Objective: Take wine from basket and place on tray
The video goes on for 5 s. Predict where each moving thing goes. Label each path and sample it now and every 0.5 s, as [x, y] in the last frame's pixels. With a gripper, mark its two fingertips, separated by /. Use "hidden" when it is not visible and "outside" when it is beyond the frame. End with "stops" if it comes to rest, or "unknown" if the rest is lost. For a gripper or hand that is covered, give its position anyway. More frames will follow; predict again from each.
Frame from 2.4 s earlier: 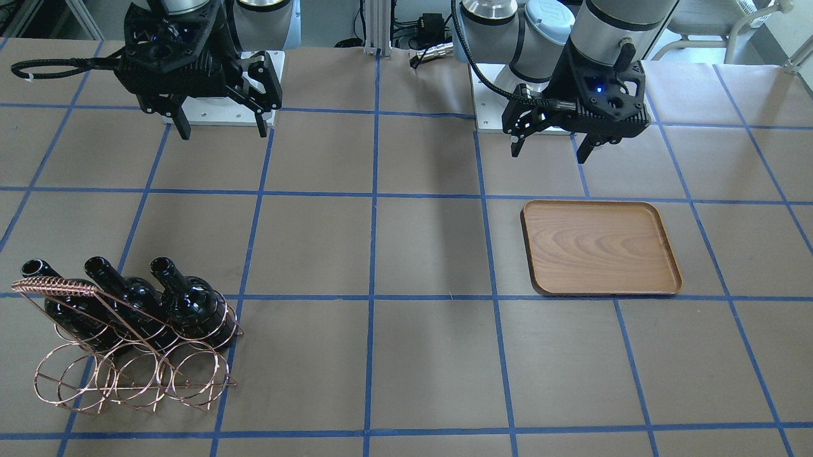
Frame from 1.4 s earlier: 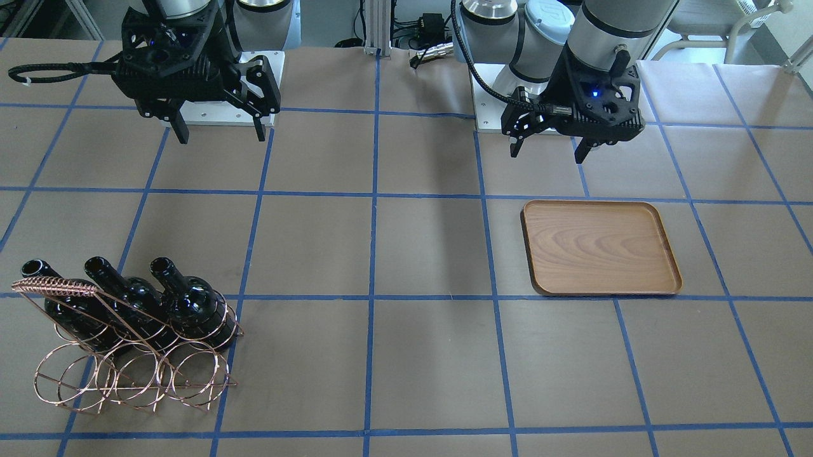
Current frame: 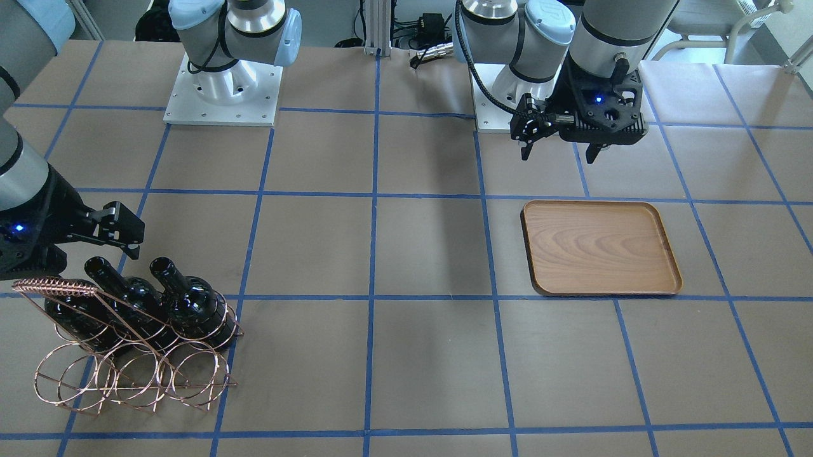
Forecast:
dark wine bottle: [135, 303] [135, 303] [132, 295] [123, 268] [113, 241] [196, 228] [300, 222] [404, 237] [437, 223] stops
robot's left gripper: [586, 159]/[527, 157] [587, 159]/[528, 157] [587, 159]/[528, 157] [587, 159]/[528, 157] [587, 159]/[528, 157] [591, 159]/[532, 158] [604, 160]/[544, 158] [615, 160]/[555, 158] [623, 160]/[563, 158] stops
robot's right gripper: [132, 251]/[62, 259] [129, 272]/[66, 279] [116, 281]/[87, 284] [96, 272]/[70, 274] [71, 198]/[41, 200] [165, 176]/[141, 176] [304, 190]/[282, 187] [414, 208]/[395, 203] [448, 197]/[430, 192] [450, 193]/[421, 187] [393, 182]/[332, 173]

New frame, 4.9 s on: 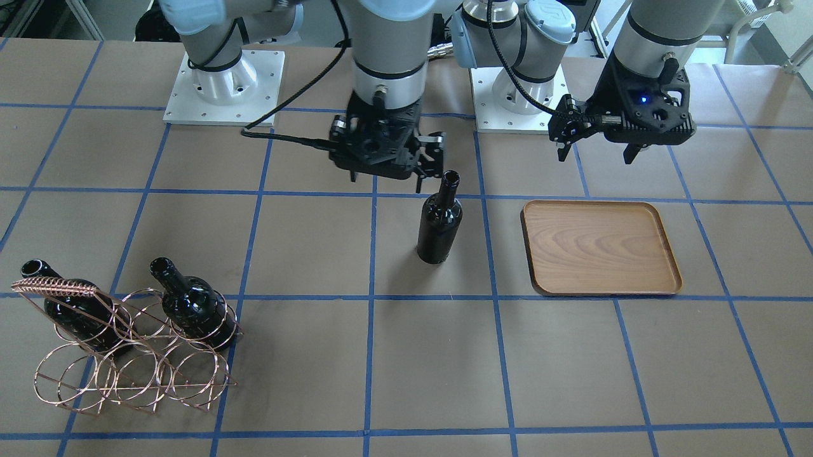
robot's left gripper: [623, 160]/[563, 158] [619, 162]/[559, 159] [572, 163]/[514, 160] [521, 152]/[464, 143] [495, 157]/[441, 147] [488, 169]/[436, 159] [477, 180]/[425, 171] [468, 184]/[419, 175] [464, 187]/[422, 180] [463, 187]/[424, 180] [456, 184]/[433, 180]
robot's right gripper: [419, 187]/[361, 177] [305, 167]/[237, 163] [240, 159]/[169, 161] [230, 161]/[157, 162] stops

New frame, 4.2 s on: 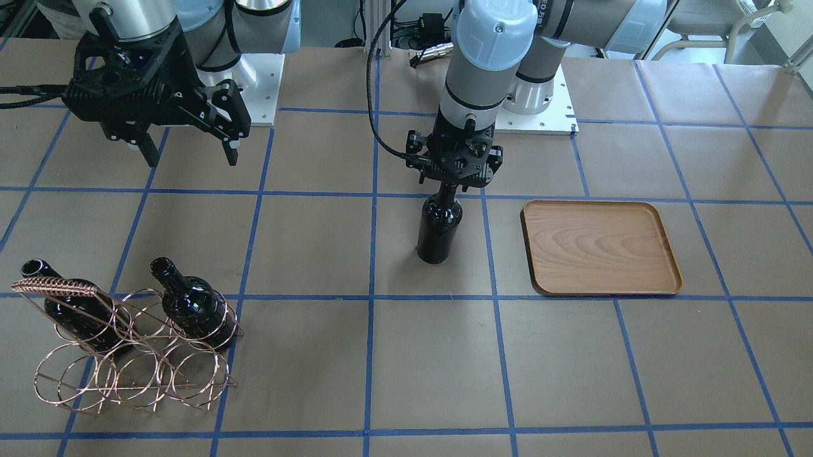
robot's left gripper: [463, 187]/[423, 180] [462, 186]/[425, 180] [455, 184]/[435, 180] [447, 183]/[446, 183] [460, 181]/[442, 178] [479, 169]/[430, 161] [505, 164]/[447, 157] [501, 178]/[443, 172] [490, 194]/[436, 189] [474, 199]/[425, 192] [468, 199]/[427, 193]
robot's right gripper: [232, 161]/[159, 163] [232, 161]/[159, 163] [232, 161]/[158, 163] [240, 160]/[168, 160] [288, 163]/[220, 160] [246, 187]/[170, 183] [245, 157]/[174, 155] [230, 183]/[151, 180] [233, 176]/[155, 173] [240, 151]/[168, 147] [232, 176]/[155, 173]

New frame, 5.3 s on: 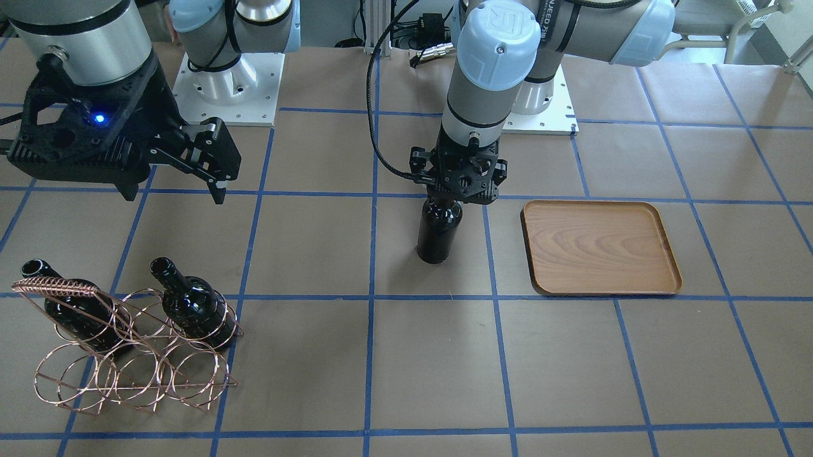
dark wine bottle: [440, 222] [442, 222] [445, 221] [448, 221] [516, 213] [576, 210] [624, 209] [625, 217] [627, 224] stops
robot's left gripper: [465, 198]/[431, 194] [463, 196]/[434, 192] [460, 195]/[437, 192] [466, 192]/[447, 190] [538, 177]/[517, 174] [619, 172]/[597, 167] [665, 178]/[645, 174] [670, 193]/[651, 188] [667, 198]/[649, 193] [670, 198]/[643, 191] [686, 179]/[633, 167]
robot's right gripper: [219, 195]/[137, 191] [223, 163]/[148, 159] [220, 171]/[143, 167] [206, 184]/[123, 179] [219, 165]/[144, 159] [207, 185]/[125, 180] [207, 179]/[127, 173] [218, 160]/[145, 154] [220, 158]/[147, 152] [224, 156]/[153, 151] [237, 150]/[168, 147]

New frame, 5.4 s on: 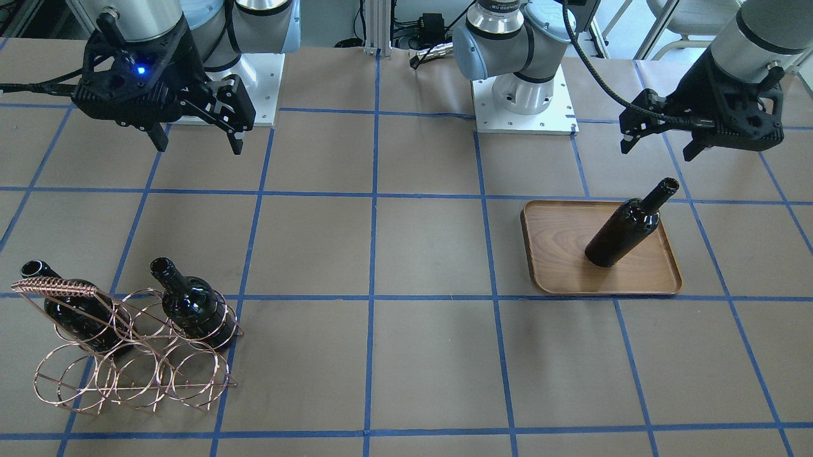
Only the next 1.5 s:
robot's left gripper: [682, 157]/[625, 150] [629, 151]/[569, 149] [586, 144]/[524, 140] [580, 142]/[519, 138]

